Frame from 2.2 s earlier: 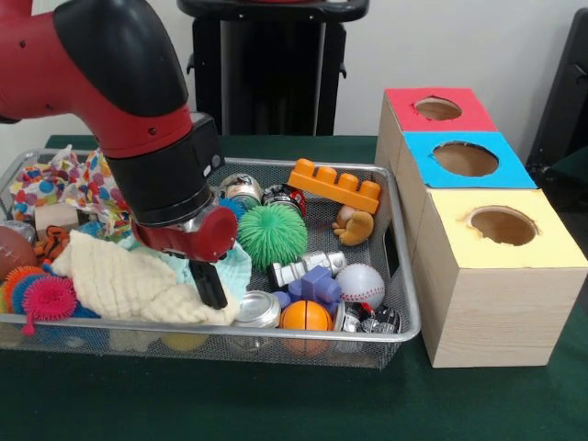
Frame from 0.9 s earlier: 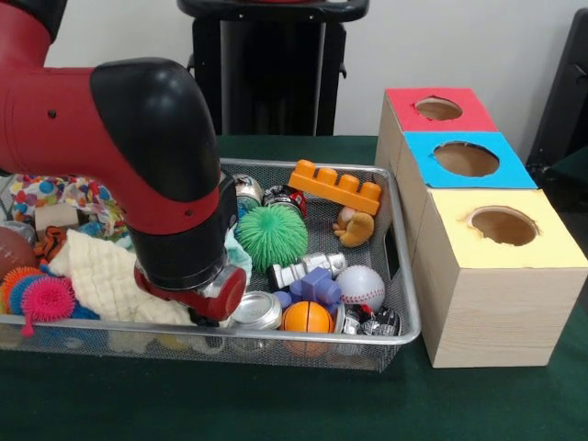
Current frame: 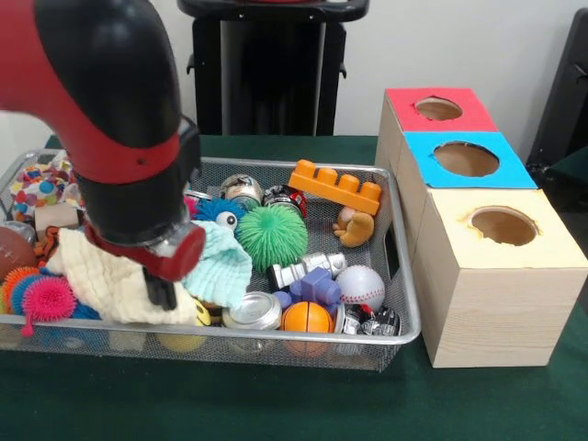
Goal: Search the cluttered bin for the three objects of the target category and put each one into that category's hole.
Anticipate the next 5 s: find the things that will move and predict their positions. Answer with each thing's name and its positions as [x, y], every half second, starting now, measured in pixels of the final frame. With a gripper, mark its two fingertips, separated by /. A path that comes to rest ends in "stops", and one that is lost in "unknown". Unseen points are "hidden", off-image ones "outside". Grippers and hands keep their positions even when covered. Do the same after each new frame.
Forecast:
cream cloth: [123, 283] [139, 288] [139, 288] [139, 288] [139, 288] [139, 288] [139, 288] [139, 288] [139, 288] [141, 288] [147, 290]
gripper: [152, 303]/[152, 303] [74, 255]/[74, 255] [33, 236]/[33, 236] [41, 252]/[41, 252] [56, 282]/[56, 282] [47, 288]/[47, 288] outside outside [18, 273]/[18, 273] [45, 303]/[45, 303] [55, 306]/[55, 306]

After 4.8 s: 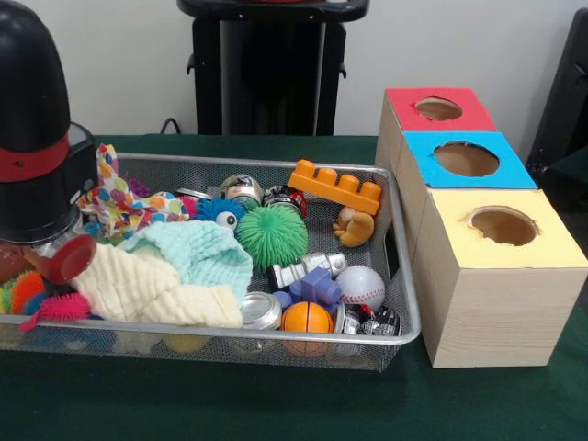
cream cloth: [144, 289] [152, 290] [186, 289] [251, 281] [285, 274] [313, 264] [315, 271] stops
mint green cloth: [194, 260] [196, 259] [211, 257] [220, 258] stops
yellow smiley ball: [186, 325] [187, 325] [196, 325] stops
gripper: [52, 306]/[52, 306] [64, 302]/[64, 302] [143, 287]/[143, 287] [223, 278]/[223, 278] [276, 264]/[276, 264] [322, 239]/[322, 239] [330, 219]/[330, 219] [248, 207]/[248, 207] [120, 220]/[120, 220] [91, 248]/[91, 248] [109, 308]/[109, 308]

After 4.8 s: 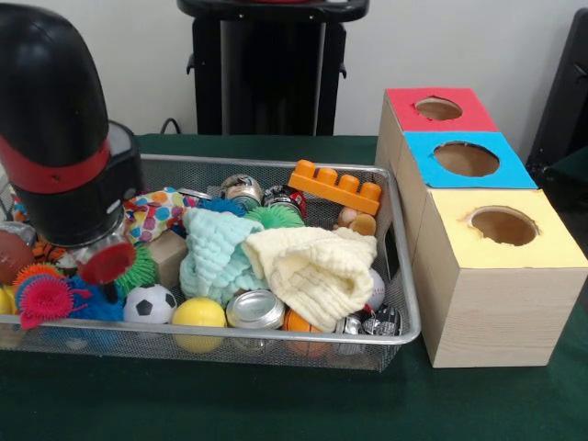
cream cloth: [315, 272] [315, 272] [315, 272] [316, 272] [324, 274] [335, 276] [344, 278] [344, 277] [344, 277] [336, 275] [331, 274]
mint green cloth: [222, 255] [222, 255] [223, 256] [224, 257] [233, 257] [248, 250] [260, 243] [264, 242] [263, 242] [259, 243] [256, 243]
small soccer ball: [150, 310] [154, 306] [157, 301] stops
gripper: [98, 282]/[98, 282] [115, 318]/[115, 318] [128, 308]/[128, 308] [166, 270]/[166, 270] [233, 251]/[233, 251] [274, 247]/[274, 247] [315, 241]/[315, 241] [362, 236]/[362, 236] [373, 234]/[373, 234] [264, 242]/[264, 242] [152, 281]/[152, 281]

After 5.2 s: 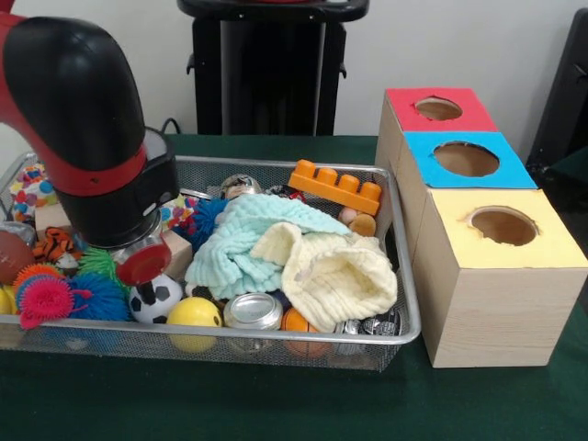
crushed silver can: [253, 321] [254, 321] [255, 321] [254, 321] [254, 321] [254, 321] [254, 321] [258, 320] [261, 318] [262, 317] [267, 313]
yellow smiley ball: [194, 323] [197, 323] [199, 321] [198, 321] [198, 321] [197, 321] [196, 324] [197, 324] [200, 323] [202, 321] [207, 316]
gripper: [141, 293]/[141, 293] [138, 319]/[138, 319] [148, 314]/[148, 314] [173, 280]/[173, 280] [173, 268]/[173, 268] [199, 278]/[199, 278] [223, 294]/[223, 294] [207, 308]/[207, 308] [219, 309]/[219, 309] [221, 309]/[221, 309] [229, 305]/[229, 305]

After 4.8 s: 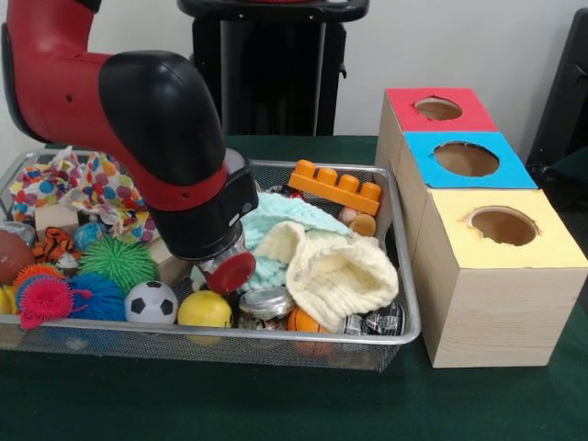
cream cloth: [334, 273] [339, 271] [348, 265] [375, 255] [377, 236] [362, 243] [350, 249] stops
mint green cloth: [262, 242] [273, 237] [288, 229] [277, 220] [266, 245] stops
crushed silver can: [265, 315] [271, 307] [280, 297] [317, 260] [322, 248] [316, 245] [312, 243] stops
small orange basketball: [313, 328] [314, 325] [314, 321] [294, 315] [262, 322] [263, 325] stops
gripper: [225, 305]/[225, 305] [240, 302]/[240, 302] [258, 279]/[258, 279] [297, 238]/[297, 238] [400, 155]/[400, 155] [416, 117]/[416, 117] [275, 161]/[275, 161] [219, 197]/[219, 197] [243, 214]/[243, 214] [181, 218]/[181, 218] [78, 222]/[78, 222]

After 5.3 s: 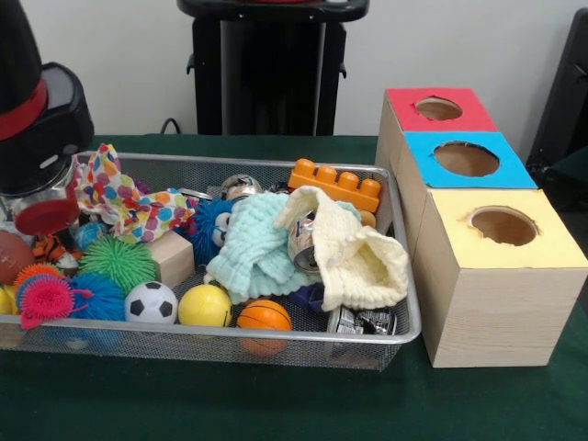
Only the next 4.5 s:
rainbow spiky caterpillar toy: [45, 294] [45, 294] [45, 294] [45, 294] [45, 294] [45, 294] [39, 296] [24, 299] [25, 295] [28, 293]
gripper: [60, 231]/[60, 231] [81, 253]/[81, 253] [107, 284]/[107, 284] [142, 279]/[142, 279] [177, 262]/[177, 262] [199, 253]/[199, 253] [115, 284]/[115, 284] [41, 295]/[41, 295] [30, 285]/[30, 285] outside

